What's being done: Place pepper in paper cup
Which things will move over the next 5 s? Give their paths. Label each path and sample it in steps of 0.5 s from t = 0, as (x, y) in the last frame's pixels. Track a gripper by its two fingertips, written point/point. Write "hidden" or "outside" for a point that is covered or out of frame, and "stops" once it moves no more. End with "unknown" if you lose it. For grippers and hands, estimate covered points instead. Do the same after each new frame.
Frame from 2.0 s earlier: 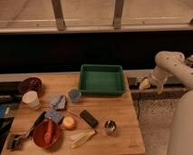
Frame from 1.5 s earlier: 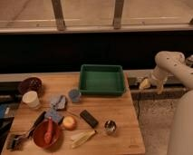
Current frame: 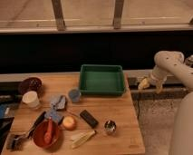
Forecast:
robot's right gripper: (139, 90)/(155, 91) (121, 86)/(137, 85) (102, 92)/(118, 86) (99, 94)/(115, 87) (97, 95)/(112, 87) (71, 103)/(86, 90) (46, 118)/(61, 99) (45, 118)/(61, 99) (39, 121)/(53, 101) (30, 130)/(44, 111) (36, 130)/(50, 113)

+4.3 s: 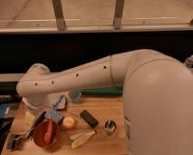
red pepper: (49, 131) (49, 131) (49, 131) (49, 131) (49, 131) (49, 131) (47, 129) (43, 125) (33, 106) (22, 86) (13, 77)
robot's right gripper: (30, 126)/(44, 107) (34, 131)/(48, 114) (35, 127)/(49, 111) (40, 126)/(54, 112) (43, 127)/(57, 113) (46, 124)/(53, 118) (49, 121)/(50, 120) (42, 115)/(43, 113) (32, 98)/(33, 97) (15, 75)/(17, 74) (8, 69)/(9, 68)

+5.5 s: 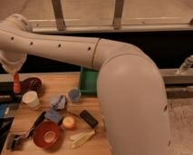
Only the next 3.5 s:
red pepper: (17, 82) (20, 90) (26, 88) (32, 86) (32, 86) (29, 88) (28, 91) (32, 96)
robot's right gripper: (12, 73)/(13, 72) (16, 82)/(17, 81) (19, 82)/(20, 81) (30, 79)/(31, 78) (29, 79)/(30, 78) (24, 83)/(29, 79) (21, 88)/(33, 78) (19, 90)/(35, 76)

